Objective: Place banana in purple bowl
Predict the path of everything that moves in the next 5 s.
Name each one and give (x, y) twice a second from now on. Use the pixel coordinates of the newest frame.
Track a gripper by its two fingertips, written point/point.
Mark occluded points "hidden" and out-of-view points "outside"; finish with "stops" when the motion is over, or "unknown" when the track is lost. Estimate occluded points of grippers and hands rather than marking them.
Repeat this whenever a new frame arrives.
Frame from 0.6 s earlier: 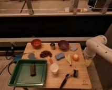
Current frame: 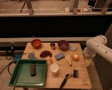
robot gripper: (87, 67)/(84, 57) (85, 66)/(83, 57) (84, 66)/(82, 57) (82, 66)/(80, 57) (81, 66)/(79, 57) (79, 66)/(78, 57) (78, 66)/(76, 57) (76, 66)/(75, 57) (75, 66)/(74, 57) (74, 66)/(72, 57) (74, 67)/(72, 58)

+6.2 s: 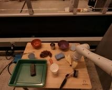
yellow banana: (69, 60) (69, 60) (69, 60) (69, 60) (69, 60) (69, 60) (68, 60) (69, 60) (70, 58) (70, 53) (70, 50)
orange round fruit: hidden hidden hidden hidden hidden hidden hidden (84, 57) (86, 62) (89, 61) (90, 58)
robot gripper: (74, 68)/(72, 59) (73, 68)/(71, 59) (74, 67)/(70, 59) (74, 67)/(68, 59) (74, 67)/(67, 59) (73, 67)/(67, 60) (72, 66)/(68, 61) (72, 63)/(70, 61) (72, 60)/(70, 58) (72, 56)/(70, 53) (73, 52)/(71, 50)

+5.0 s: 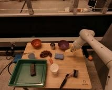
yellow banana: (70, 50) (69, 47) (66, 45) (63, 44) (61, 43) (61, 43) stops
orange round fruit: (90, 58) (91, 57) (88, 58) (87, 58) (87, 58) (87, 58) (87, 58) (87, 58) (88, 59) hidden hidden
robot gripper: (73, 52)/(71, 50) (72, 50)/(70, 47) (69, 47)/(67, 45) (65, 45)/(63, 43) (64, 44)/(62, 42) stops

